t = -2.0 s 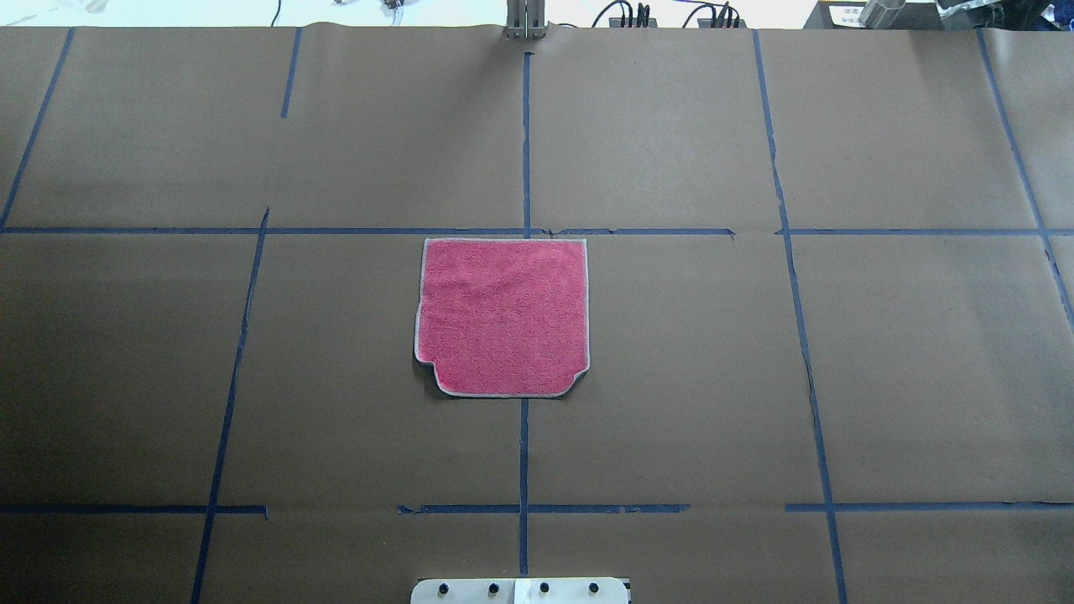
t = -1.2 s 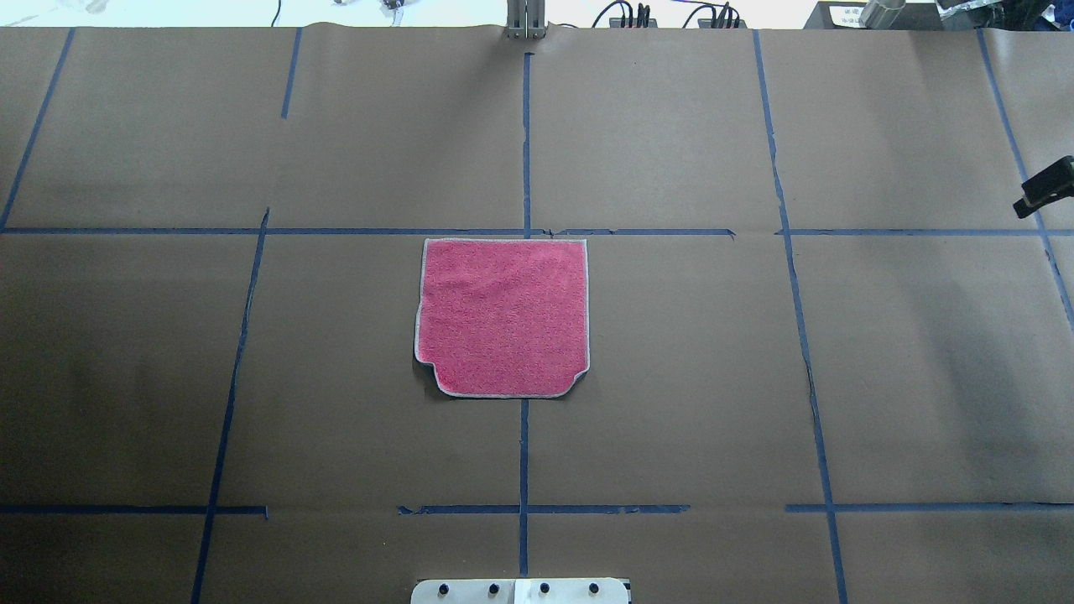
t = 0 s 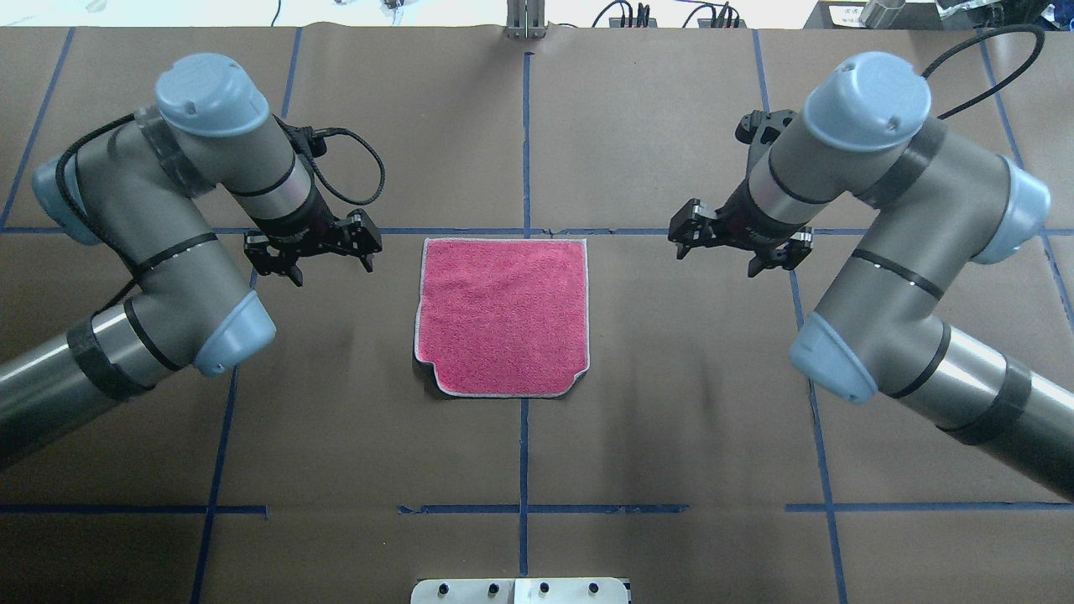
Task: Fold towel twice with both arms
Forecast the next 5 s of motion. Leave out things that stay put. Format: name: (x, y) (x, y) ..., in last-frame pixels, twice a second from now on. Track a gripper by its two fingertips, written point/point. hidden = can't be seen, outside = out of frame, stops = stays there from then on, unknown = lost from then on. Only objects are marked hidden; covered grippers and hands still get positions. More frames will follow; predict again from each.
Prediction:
robot's left gripper: (305, 285)/(368, 272) (366, 352)/(426, 323) (399, 389)/(453, 350) (401, 391)/(453, 350) (399, 391)/(451, 351) (400, 392)/(452, 353) (403, 392)/(455, 355) (406, 391)/(456, 357) (418, 386)/(450, 365) (429, 379)/(440, 372) (435, 376)/(436, 375)
robot's right gripper: (682, 255)/(746, 271) (610, 291)/(671, 321) (571, 332)/(630, 365) (569, 357)/(627, 387) (568, 352)/(625, 381) (549, 340)/(605, 369) stops

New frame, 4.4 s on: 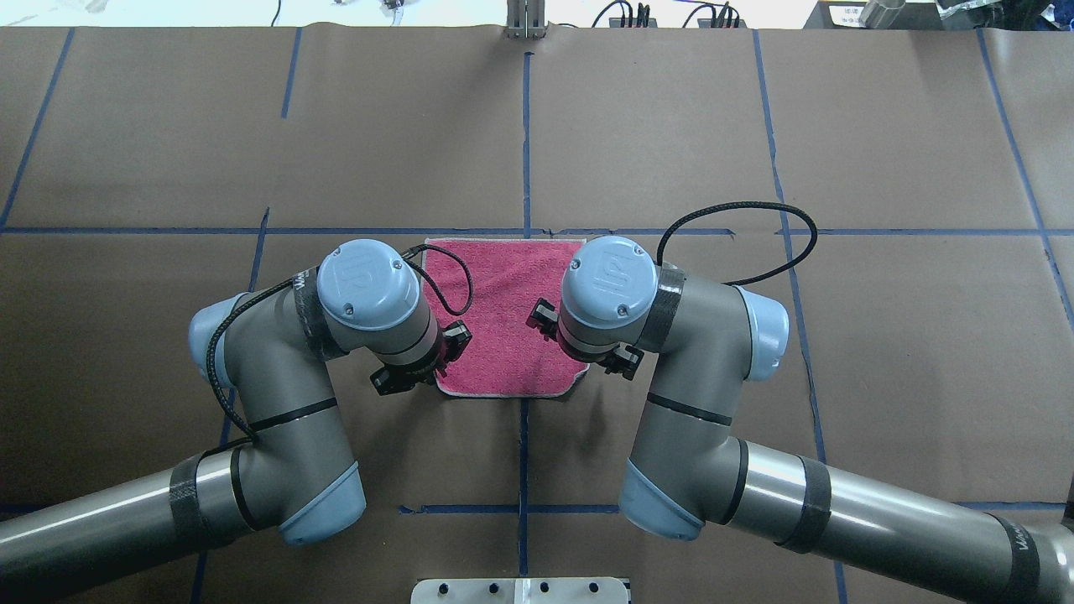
robot's left gripper: (428, 380)/(441, 371) (434, 376)/(435, 375) (434, 375)/(435, 375) (434, 375)/(435, 374) (434, 374)/(435, 373) (434, 374)/(435, 373) (434, 373)/(435, 373) (434, 372)/(435, 371) (436, 369)/(437, 368) (423, 382)/(424, 381) (422, 390)/(423, 390)
robot's right gripper: (552, 337)/(607, 366) (552, 338)/(608, 367) (554, 345)/(609, 375) (551, 359)/(605, 390) (549, 362)/(601, 393) (551, 366)/(592, 390) (562, 374)/(580, 384) (572, 381)/(572, 382) (572, 380)/(573, 380) (576, 400)/(576, 401) (582, 400)/(582, 400)

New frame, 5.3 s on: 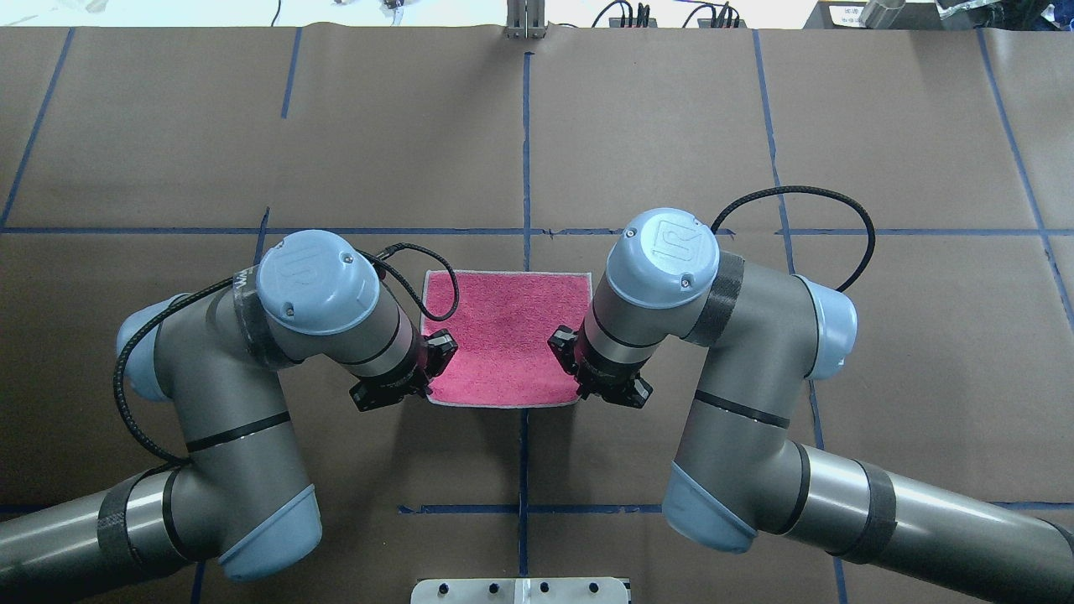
pink and gray towel: (505, 339) (506, 332) (507, 327) (508, 325) (508, 322) (508, 316) (508, 312) stops
robot's left gripper: (423, 390)/(424, 389) (423, 382)/(424, 381) (422, 358)/(423, 358) (436, 348)/(437, 347) (439, 345)/(440, 344) (442, 332)/(443, 331) (438, 316)/(439, 315) (437, 308)/(438, 307) (438, 294)/(439, 293) (434, 282)/(435, 281) (435, 274)/(439, 269)
robot's right gripper: (584, 392)/(585, 393) (588, 388)/(589, 388) (590, 381)/(590, 381) (586, 377)/(586, 377) (577, 362)/(577, 362) (587, 341)/(588, 342) (593, 328)/(593, 328) (582, 322)/(583, 323) (586, 313)/(586, 313) (586, 303)/(586, 304) (579, 290)/(589, 298)

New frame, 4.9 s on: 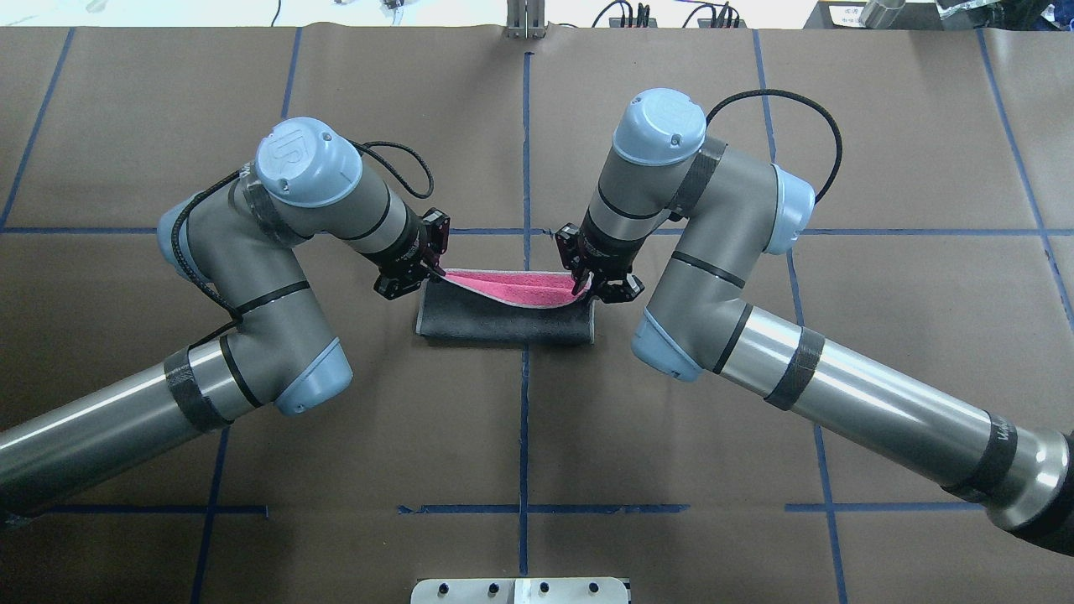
robot's left gripper: (436, 277)/(438, 273) (420, 263)/(445, 232) (391, 243)/(438, 201) (351, 237)/(407, 213) (364, 276)/(422, 268) (376, 306)/(434, 301) (384, 314)/(441, 309) (396, 319)/(440, 316) (403, 332)/(440, 329) (409, 334)/(439, 331) (417, 333)/(440, 330)
robot's right gripper: (580, 294)/(586, 299) (583, 236)/(622, 268) (622, 176)/(671, 215) (697, 193)/(755, 223) (773, 246)/(835, 260) (879, 260)/(945, 256) (983, 234)/(1047, 225) (995, 226)/(1059, 217) stops

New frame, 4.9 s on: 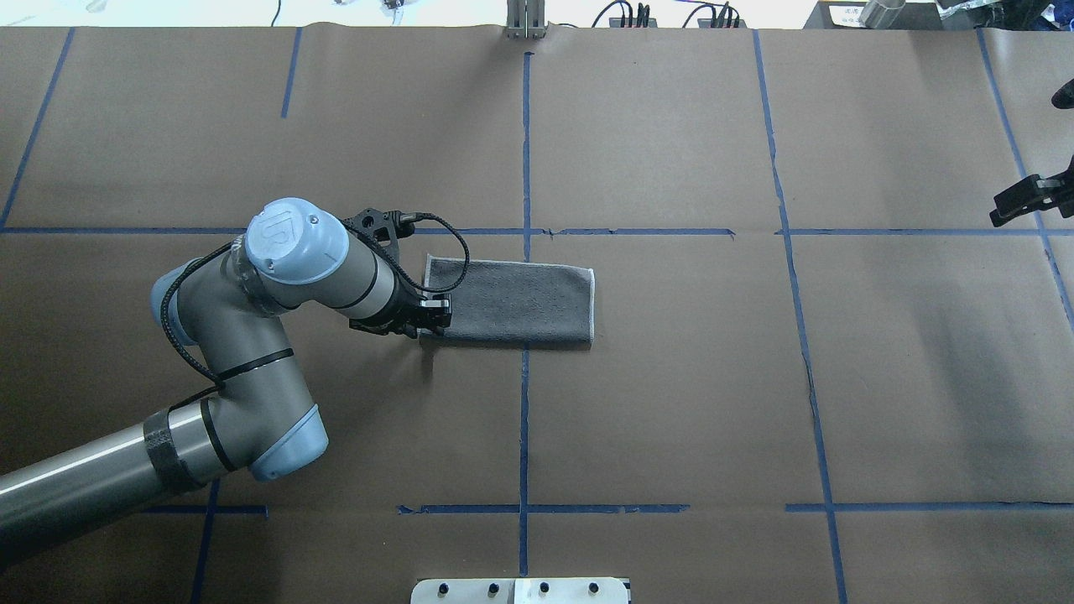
pink and gray towel: (507, 302) (510, 302) (518, 302) (532, 301) (546, 301) (559, 300) (563, 298) stops
robot's left gripper: (416, 333)/(440, 330) (423, 333)/(438, 331) (445, 326)/(446, 326) (467, 313)/(468, 313) (513, 280)/(514, 280) (563, 289)/(563, 290) (598, 305)/(599, 305) (605, 298)/(617, 306) (533, 252)/(586, 285) (406, 203)/(463, 232) (209, 136)/(266, 158)
robot's right gripper: (995, 220)/(1059, 212) (1000, 218)/(1063, 210) (1002, 217)/(1065, 210) (1006, 216)/(1070, 209) (1011, 215)/outside (1019, 215)/outside (1033, 213)/outside (1038, 210)/outside (1031, 196)/outside (1026, 183)/outside outside

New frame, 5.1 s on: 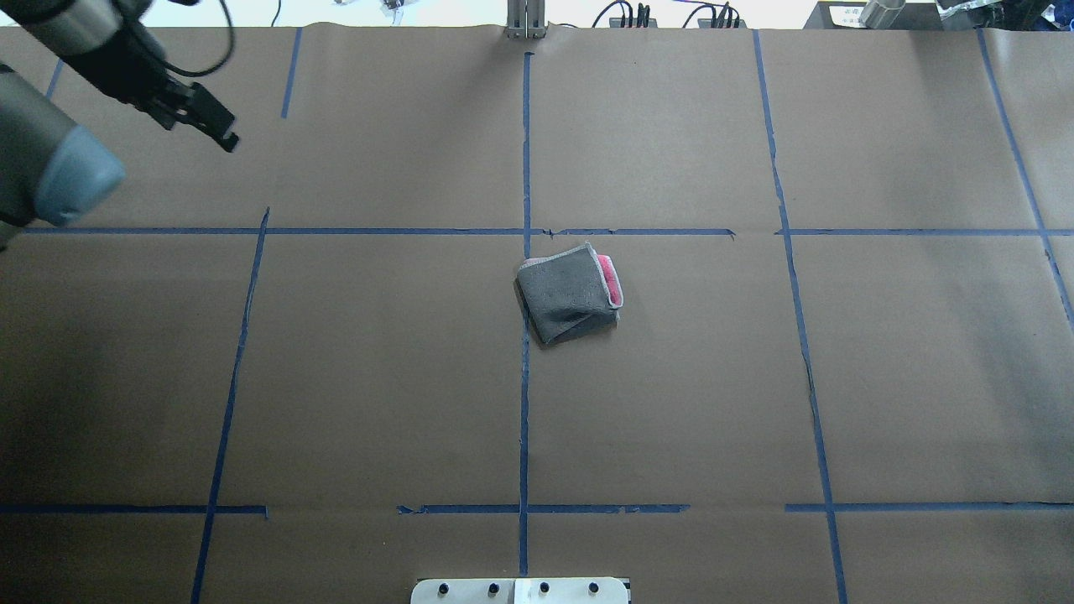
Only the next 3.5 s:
robot's left gripper: (175, 127)/(231, 148) outside/(19, 132) outside outside outside outside outside outside

